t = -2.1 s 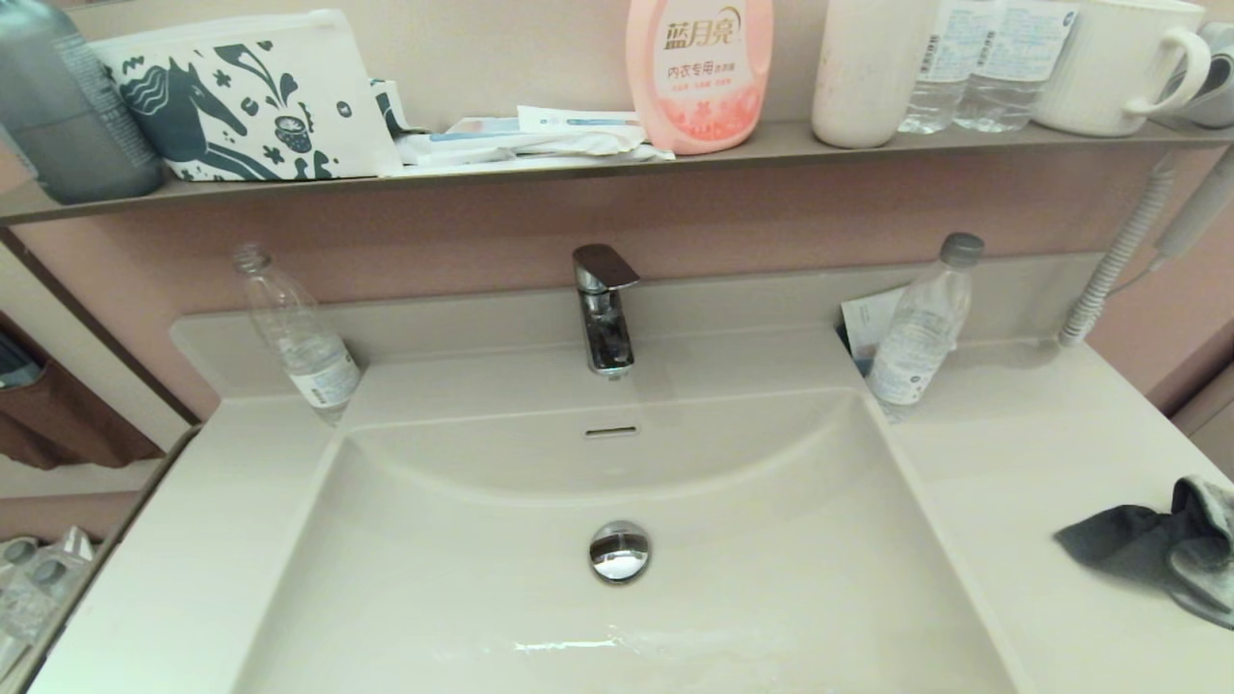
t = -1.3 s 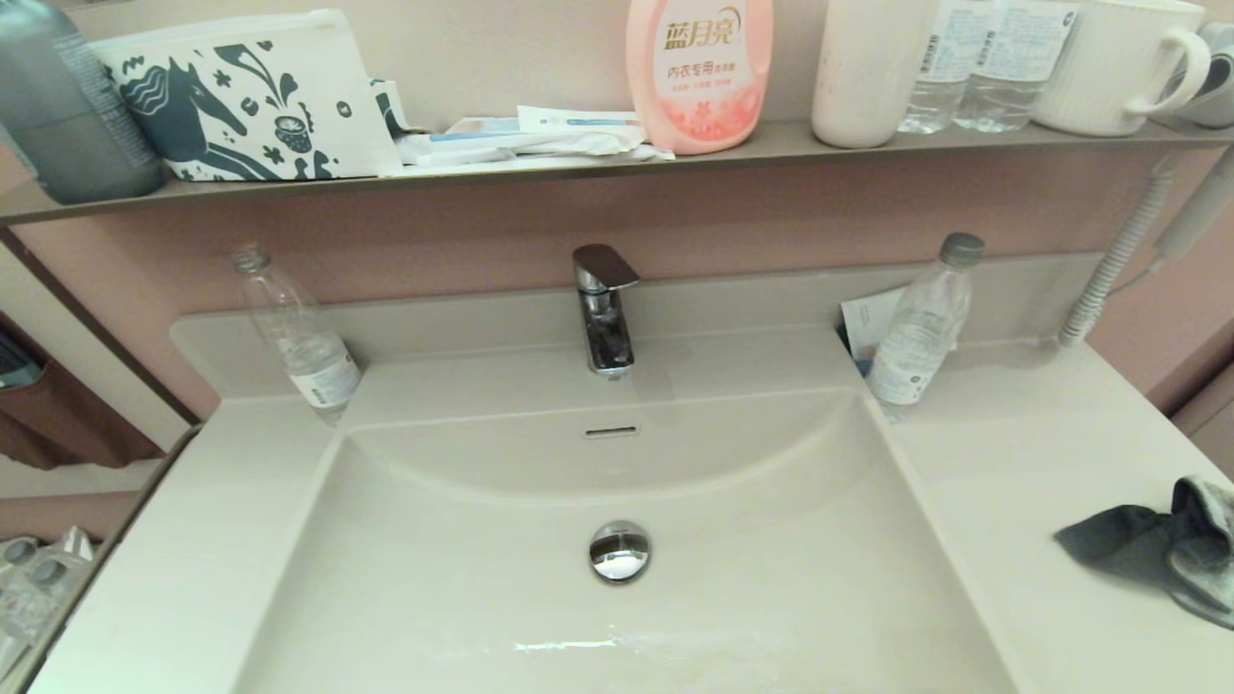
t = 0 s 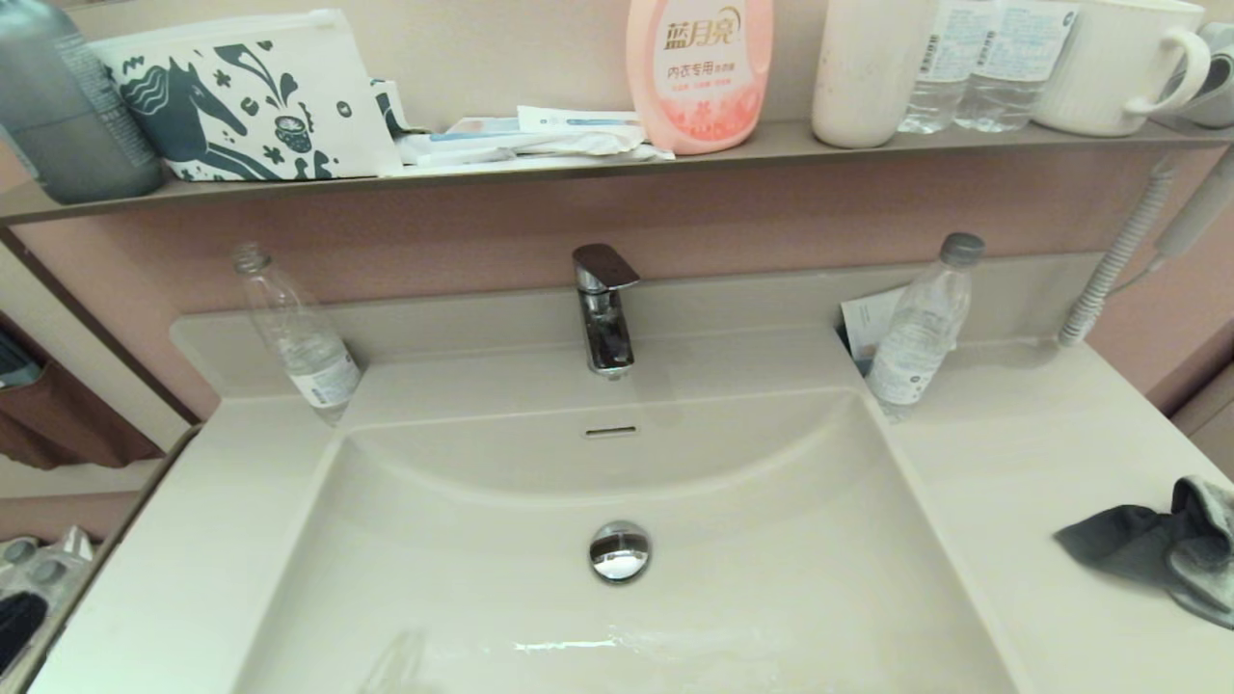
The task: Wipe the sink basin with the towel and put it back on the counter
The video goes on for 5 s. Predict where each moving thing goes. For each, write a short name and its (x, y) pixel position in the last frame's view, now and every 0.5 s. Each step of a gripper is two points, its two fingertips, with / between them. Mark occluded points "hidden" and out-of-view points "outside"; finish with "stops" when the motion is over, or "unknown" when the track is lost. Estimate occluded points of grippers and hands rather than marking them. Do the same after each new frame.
robot's left gripper: (31, 609)/(33, 610) (258, 431)/(260, 432) (469, 349)/(471, 349) (577, 325)/(579, 325) (601, 312)/(602, 312) (589, 274)/(591, 274) (596, 280)/(598, 280) (603, 306)/(605, 307) (593, 247)/(594, 247) (599, 227)/(600, 227) (627, 240)/(628, 240)

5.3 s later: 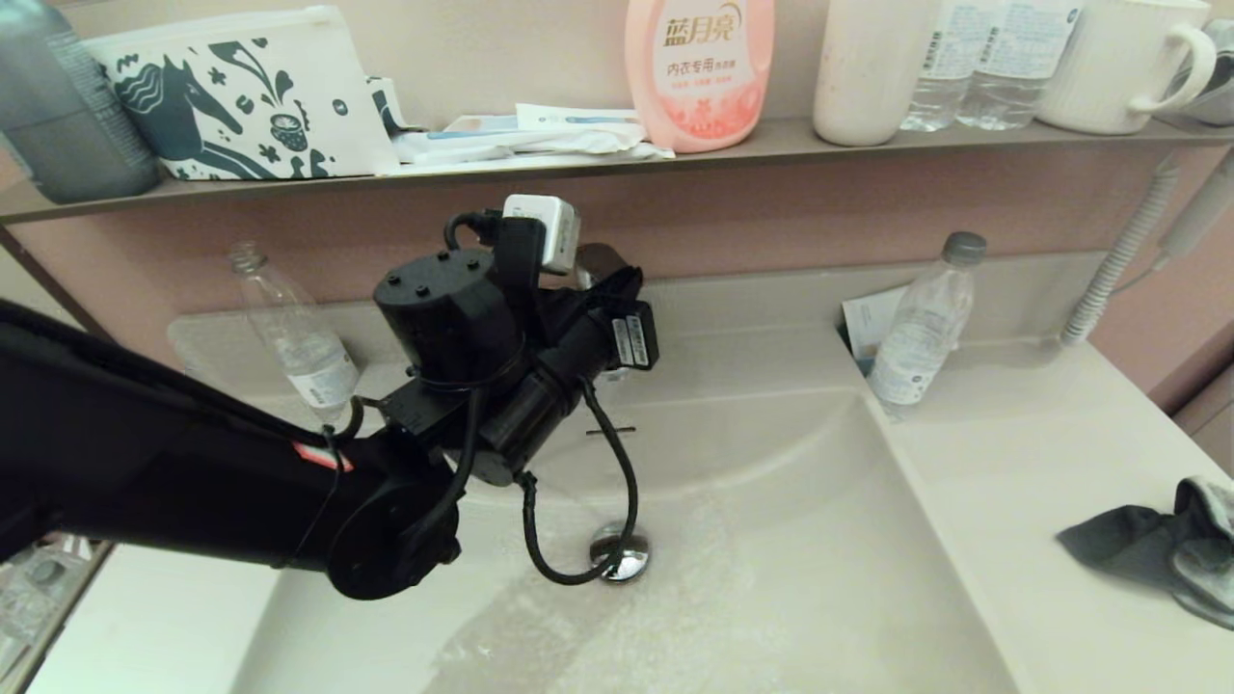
robot's left gripper: (638, 278)/(640, 279) (604, 283)/(606, 283) (410, 369)/(412, 370) outside outside outside outside stops

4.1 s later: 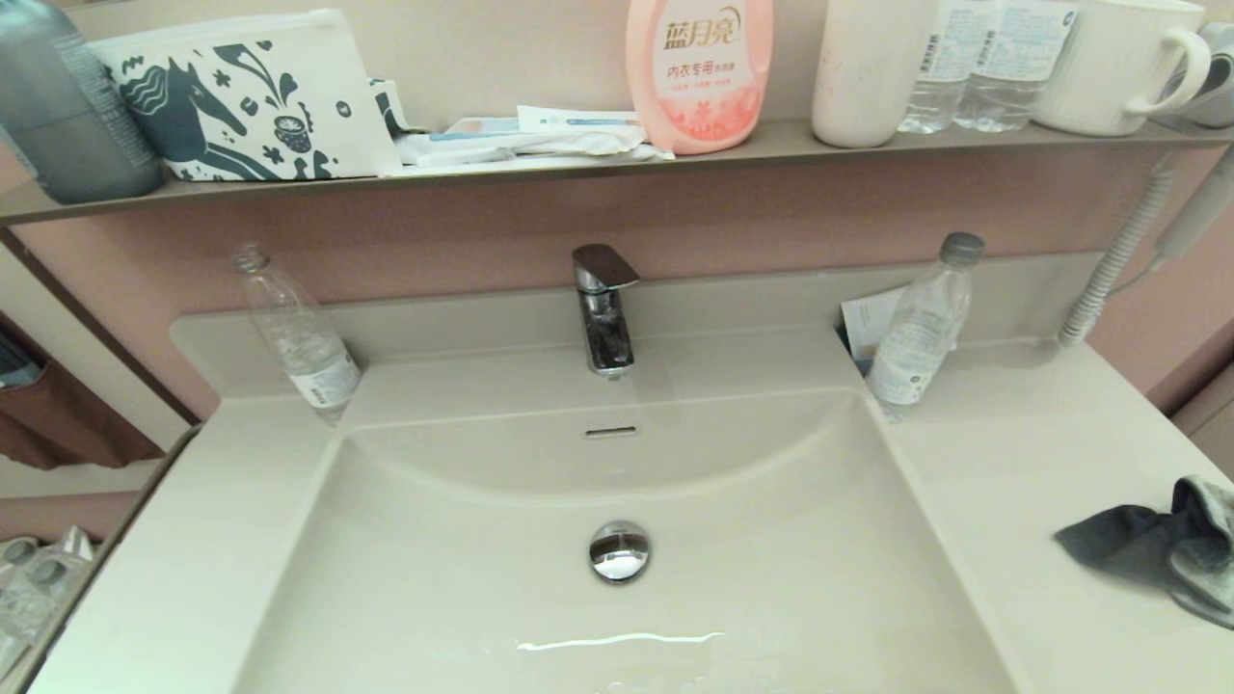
gray towel: (1168, 551) (1168, 551) (1168, 551) (1168, 551) (1168, 551) (1168, 551) (1168, 551) (1168, 550) (1171, 551) (1116, 533) (996, 494)
robot's right gripper: outside outside outside outside outside (1214, 537)/outside (1172, 534)/outside (1156, 539)/(1220, 540) (1217, 545)/(1225, 545) (1190, 498)/(1198, 498) (1036, 427)/(1042, 427)

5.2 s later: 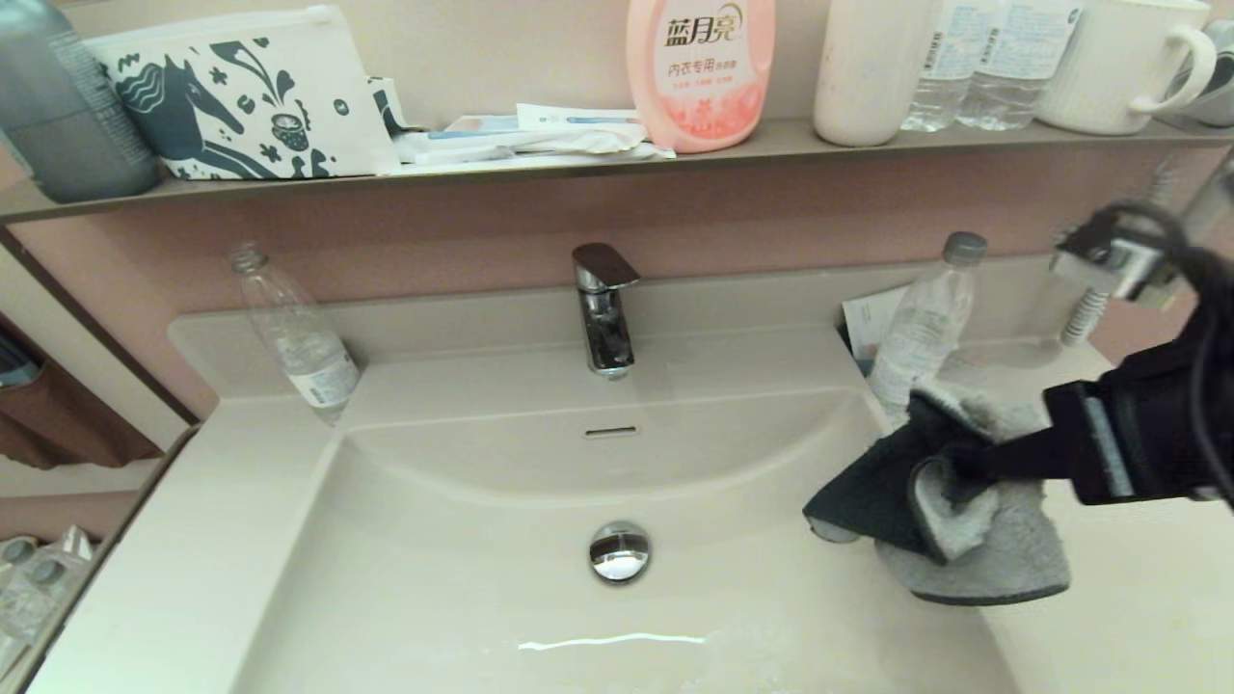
gray towel: (945, 495) (875, 584) (803, 662) (718, 662) (626, 647) (552, 625) (494, 592) (491, 556) (532, 536) (593, 551) (657, 571)
robot's right gripper: (943, 455)/(950, 455) (824, 584)/(832, 584) (805, 649)/(813, 647) (704, 667)/(711, 665) (601, 651)/(608, 649) (519, 636)/(526, 633) (469, 590)/(476, 588) (483, 539)/(489, 537) (547, 517)/(552, 515) (654, 520)/(660, 518) (787, 560)/(793, 557)

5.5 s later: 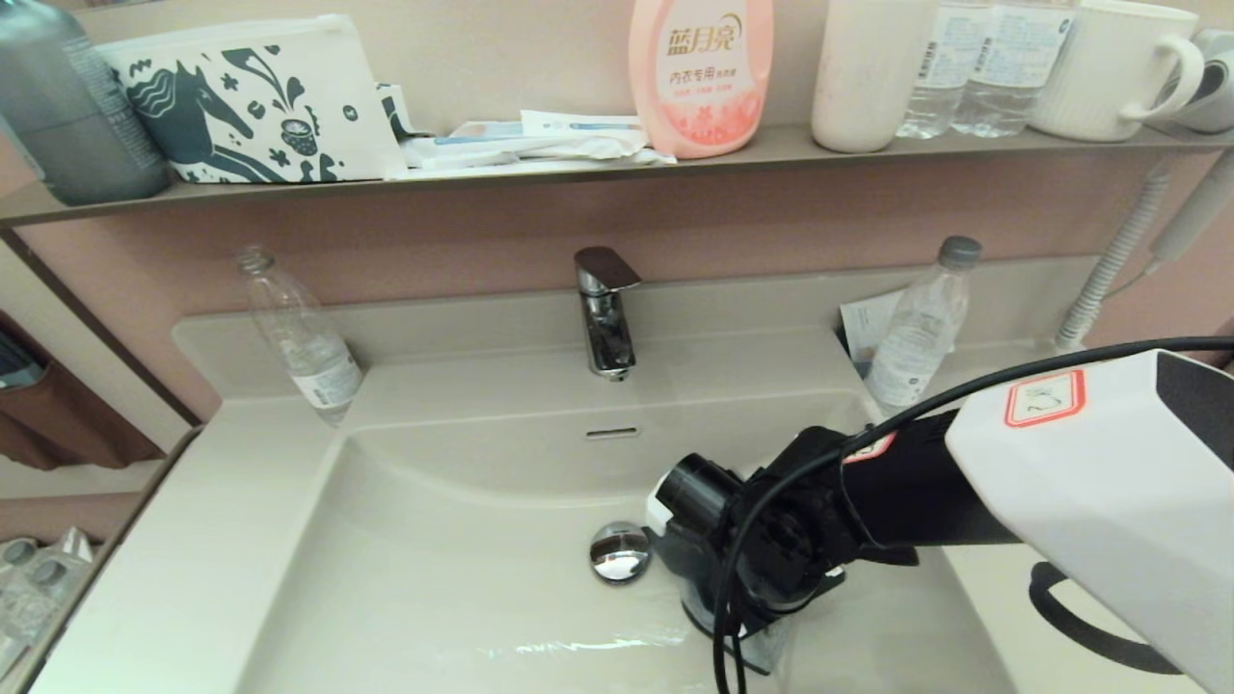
gray towel: (725, 592) (653, 595) (586, 592) (557, 548) (620, 528) (695, 530) (783, 603) (798, 577) (799, 454) (745, 386) (699, 370)
robot's right gripper: (769, 621)/(775, 617) (646, 630)/(651, 626) (554, 598)/(560, 595) (527, 536)/(533, 534) (589, 493)/(594, 492) (689, 505)/(694, 503) (760, 601)/(765, 596) (786, 563)/(792, 558) (794, 435)/(801, 434) (718, 337)/(724, 337) (674, 350)/(680, 350)

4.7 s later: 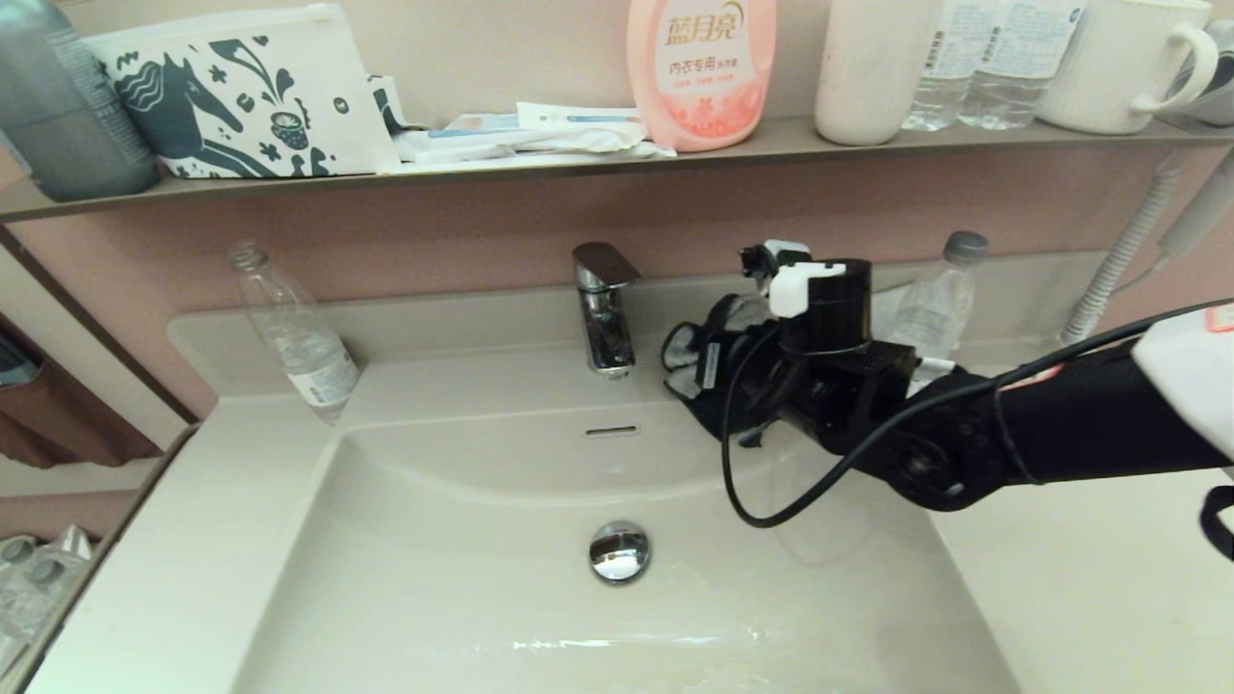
gray towel: (723, 370) (703, 367) (753, 355) (799, 355) (775, 356) (752, 358) (824, 389) (980, 447) (1137, 505) (1212, 568) (1195, 574)
robot's right gripper: (700, 330)/(706, 331) (683, 350)/(688, 350) (756, 364)/(761, 363) (783, 355)/(789, 355) (674, 364)/(680, 363) (679, 355)/(684, 354) (763, 356)/(769, 355) (804, 363)/(811, 362) (1068, 430)/(1079, 429) outside outside

